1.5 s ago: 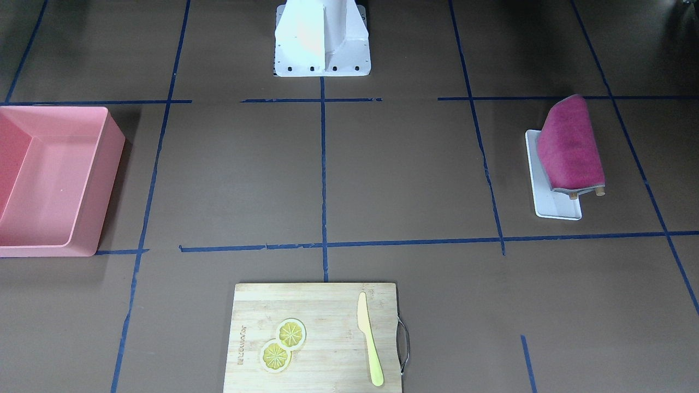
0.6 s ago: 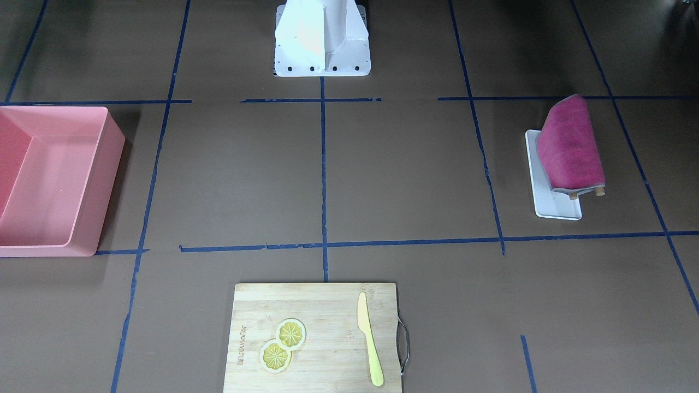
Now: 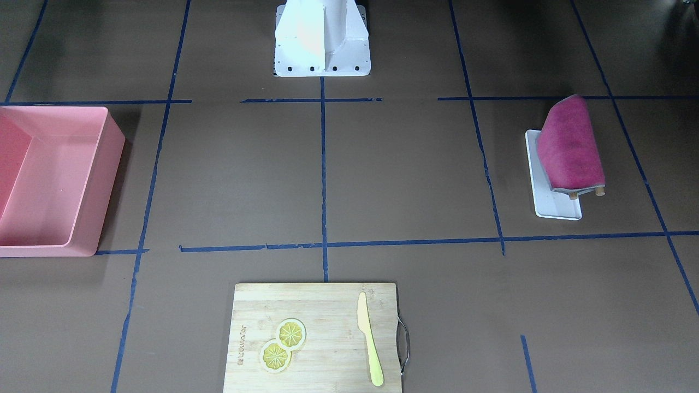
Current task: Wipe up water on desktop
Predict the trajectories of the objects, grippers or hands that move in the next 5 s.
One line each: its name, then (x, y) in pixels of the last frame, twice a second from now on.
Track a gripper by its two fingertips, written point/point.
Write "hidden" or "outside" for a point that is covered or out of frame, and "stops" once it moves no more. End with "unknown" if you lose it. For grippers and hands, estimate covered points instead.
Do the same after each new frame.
robot's left gripper: outside outside/(665, 139) (649, 149)/(610, 146) (618, 152)/(583, 149) (606, 154)/(587, 152) (603, 154)/(587, 152) (600, 153)/(584, 152) (593, 152)/(589, 152) (593, 151)/(592, 151) (594, 147)/(593, 146) (584, 142)/(583, 143)

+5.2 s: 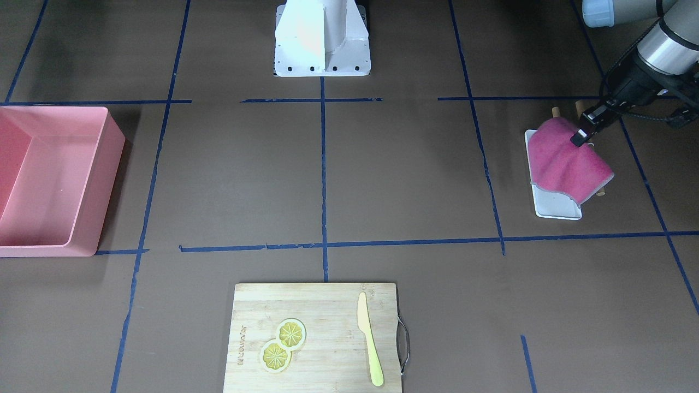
pink cloth: (567, 162) (520, 162) (466, 155) (416, 149) (386, 148) (364, 135) (342, 122) (331, 115) (329, 114) (316, 125) (293, 145)
robot's left gripper: (576, 145)/(575, 145) (538, 147)/(538, 147) (478, 137)/(478, 138) (426, 129)/(426, 130) (395, 127)/(395, 128) (361, 112)/(361, 113) (339, 95)/(338, 95) (328, 84)/(328, 84) (328, 84)/(327, 84) (338, 81)/(330, 93) (389, 91)/(367, 112)
robot's right gripper: outside outside (47, 142)/(1, 181) (188, 132)/(154, 173) (285, 114)/(258, 152) (319, 101)/(295, 137) (324, 100)/(300, 136) (324, 101)/(301, 136) (318, 119)/(311, 129) (301, 129)/(298, 132) (282, 141)/(280, 143)

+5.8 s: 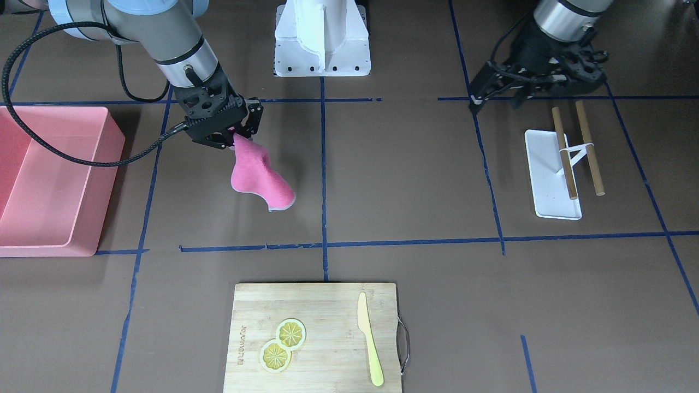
pink cloth: (259, 176) (224, 180) (203, 183) (206, 180) (189, 176) (215, 177) (272, 180) (299, 183) (241, 186) (211, 187) (231, 187)
robot's left gripper: (507, 108)/(470, 113) (640, 112)/(593, 107) outside/(690, 96) outside outside stops
robot's right gripper: (251, 154)/(248, 156) (219, 156)/(216, 158) (201, 158)/(198, 158) (210, 155)/(207, 155) (190, 153)/(187, 153) (205, 156)/(202, 156) (277, 155)/(274, 155) (307, 160)/(304, 160) (236, 156)/(233, 156) (182, 160)/(178, 160) (224, 157)/(221, 157)

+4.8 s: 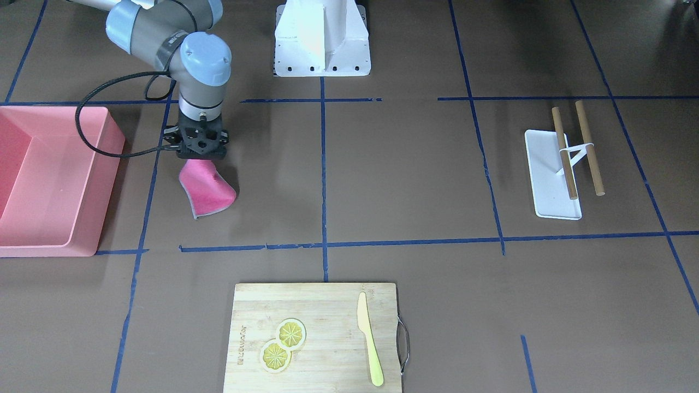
pink cloth: (205, 187) (261, 188) (313, 190) (268, 181) (229, 179) (177, 179) (111, 178) (44, 177) (6, 176) (10, 178) (23, 184)
robot's right gripper: (195, 158)/(192, 158) (264, 158)/(261, 158) (310, 163)/(308, 163) (268, 155)/(265, 154) (207, 150)/(204, 150) (195, 146)/(191, 145) (134, 142)/(129, 142) (16, 142)/(11, 142) outside outside outside

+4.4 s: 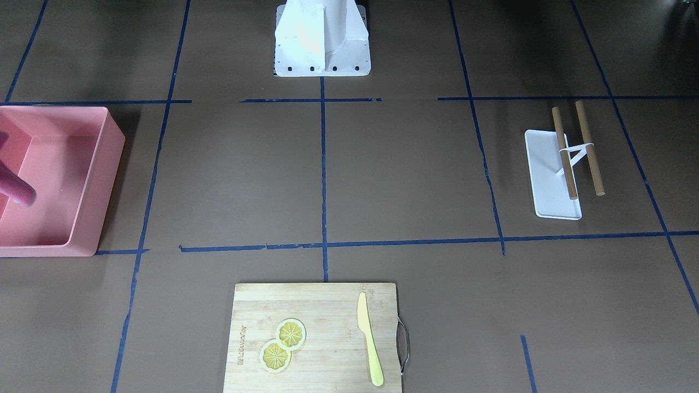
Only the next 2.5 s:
pink cloth: (7, 176) (19, 182) (31, 188) (44, 195) stops

